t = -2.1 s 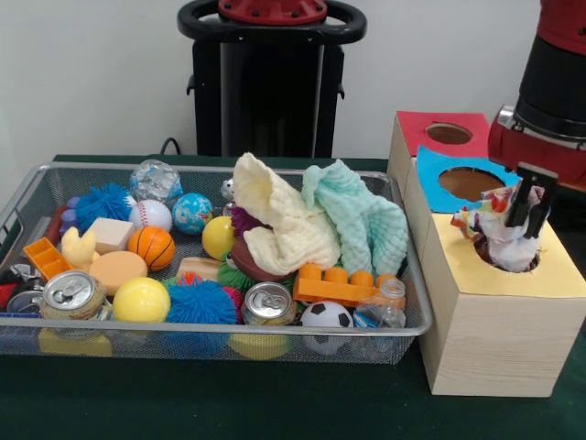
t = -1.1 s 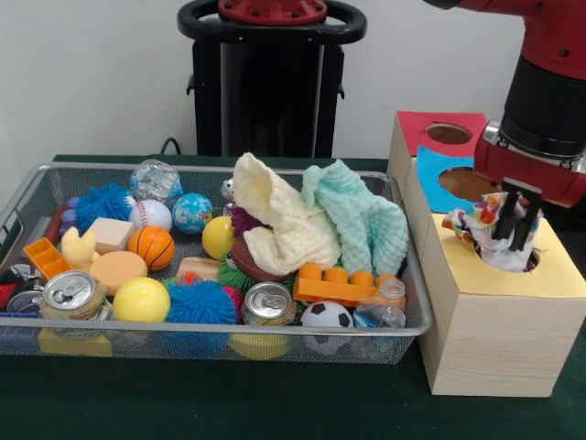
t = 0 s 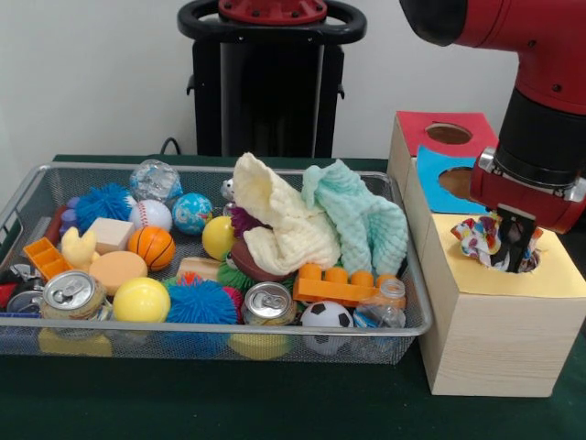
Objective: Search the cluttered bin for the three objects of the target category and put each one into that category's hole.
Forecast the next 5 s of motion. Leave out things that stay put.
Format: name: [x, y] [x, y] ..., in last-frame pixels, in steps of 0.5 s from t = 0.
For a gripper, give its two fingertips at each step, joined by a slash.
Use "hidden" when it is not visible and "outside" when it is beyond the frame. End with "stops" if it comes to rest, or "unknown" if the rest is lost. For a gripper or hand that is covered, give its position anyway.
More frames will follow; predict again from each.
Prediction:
white cloth with colorful print: [500, 253] [499, 258] [497, 269] [497, 271] [501, 267] [504, 261] [500, 259] [500, 258] [501, 254] stops
gripper: [495, 264]/[495, 264] [493, 272]/[493, 272] [483, 304]/[483, 304] [484, 304]/[484, 304] [493, 296]/[493, 296] [502, 289]/[476, 279] [502, 288]/[475, 278] [504, 282]/[477, 272] [510, 261]/[482, 251] [516, 244]/[482, 232] [517, 209]/[479, 195]

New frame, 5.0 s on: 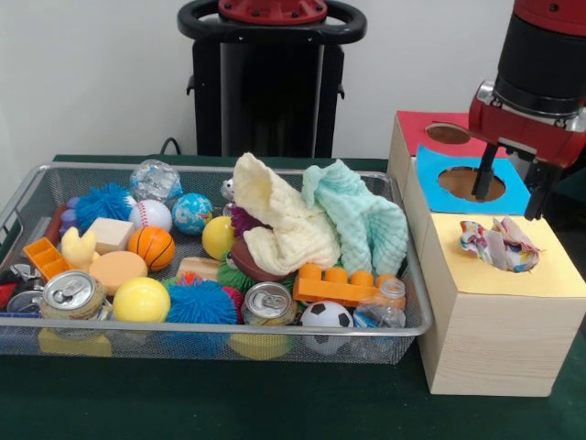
white cloth with colorful print: [502, 252] [502, 252] [502, 252] [502, 252] [502, 253] [501, 253] [500, 254] [500, 253] [502, 255] [505, 259] [508, 272]
gripper: [517, 209]/[479, 195] [517, 200]/[479, 186] [482, 203]/[482, 203] [478, 206]/[478, 206] [471, 218]/[471, 218] [459, 230]/[459, 230] [453, 227]/[453, 227] [456, 223]/[456, 223] [466, 225]/[466, 225] [494, 233]/[494, 233] [509, 254]/[509, 254]

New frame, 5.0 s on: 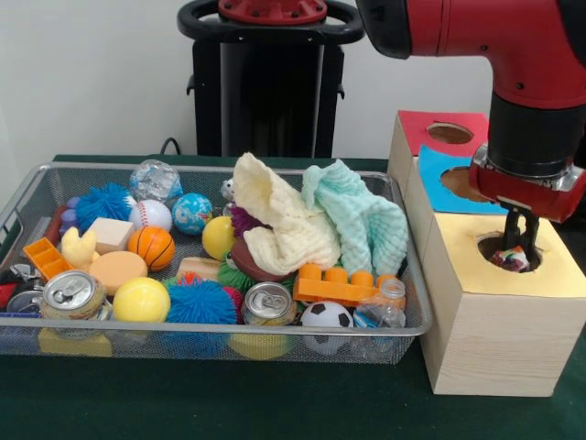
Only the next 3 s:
gripper: [509, 254]/[509, 254] [504, 271]/[504, 271] [485, 291]/[485, 291] [476, 290]/[476, 290] [499, 240]/[499, 240] [528, 185]/[528, 185] [544, 142]/[544, 142]

